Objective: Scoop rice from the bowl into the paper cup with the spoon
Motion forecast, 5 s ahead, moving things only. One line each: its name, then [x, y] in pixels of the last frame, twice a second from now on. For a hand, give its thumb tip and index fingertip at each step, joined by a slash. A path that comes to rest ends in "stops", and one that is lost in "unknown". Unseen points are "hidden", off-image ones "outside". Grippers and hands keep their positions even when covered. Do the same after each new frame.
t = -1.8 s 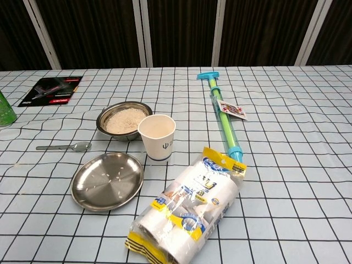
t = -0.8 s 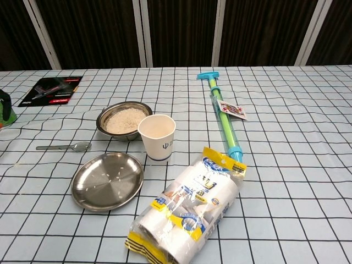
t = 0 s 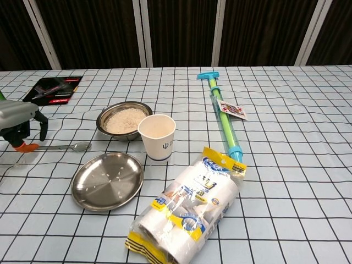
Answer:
clear plastic spoon: [66, 147] [66, 147] [66, 147] [65, 148] [61, 136] [70, 115] [84, 101] [98, 96] [107, 94] [118, 96] [123, 101]
robot hand: [38, 146]/[42, 140] [44, 148]/[48, 143] [45, 150]/[48, 146] [46, 149]/[47, 146] [42, 137]/[43, 133] [50, 114]/[51, 110] [65, 95]/[67, 92] [80, 84]/[84, 81] [92, 78]/[95, 75] [105, 77]/[108, 74] [112, 83]/[116, 81]

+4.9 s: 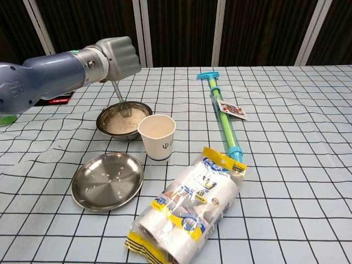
clear plastic spoon: [122, 99] [126, 109] [125, 118] [122, 119] [116, 114] [108, 109] [108, 102] [124, 99] [143, 105] [148, 104] [149, 98]
robot hand: [110, 80]/[114, 78] [115, 93]/[120, 91] [111, 106]/[115, 102] [103, 110]/[106, 106] [95, 108]/[97, 104] [86, 103]/[89, 99] [87, 97]/[90, 93] [102, 93]/[105, 89] [121, 96]/[124, 92] [129, 89]/[133, 85] [134, 77]/[139, 74]

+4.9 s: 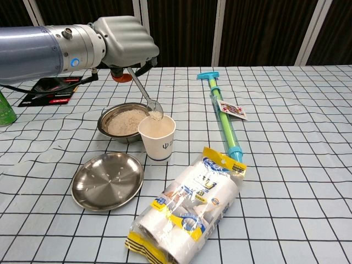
clear plastic spoon: [148, 97] [154, 100] [154, 102] [157, 94] [160, 90] [157, 97] [156, 94] [155, 90] [150, 85] [127, 80] [78, 139]
robot hand: [132, 78]/[137, 74] [144, 75]/[150, 72] [149, 74]/[155, 72] [154, 67]/[160, 66] [157, 65]/[163, 63] [156, 73]/[162, 71] [153, 69]/[159, 68] [151, 64]/[158, 62] [142, 57]/[150, 55] [111, 59]/[117, 54] [58, 129]/[62, 124]

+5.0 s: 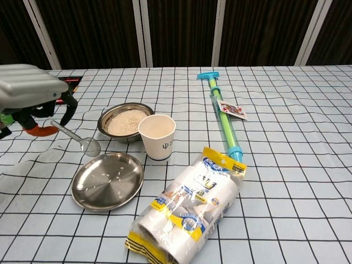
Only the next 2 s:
clear plastic spoon: [78, 139] [87, 167] [96, 170] stops
robot hand: [58, 129]/[62, 124] [67, 160]/[70, 155] [63, 162]/[71, 147] [47, 148]/[60, 125] outside

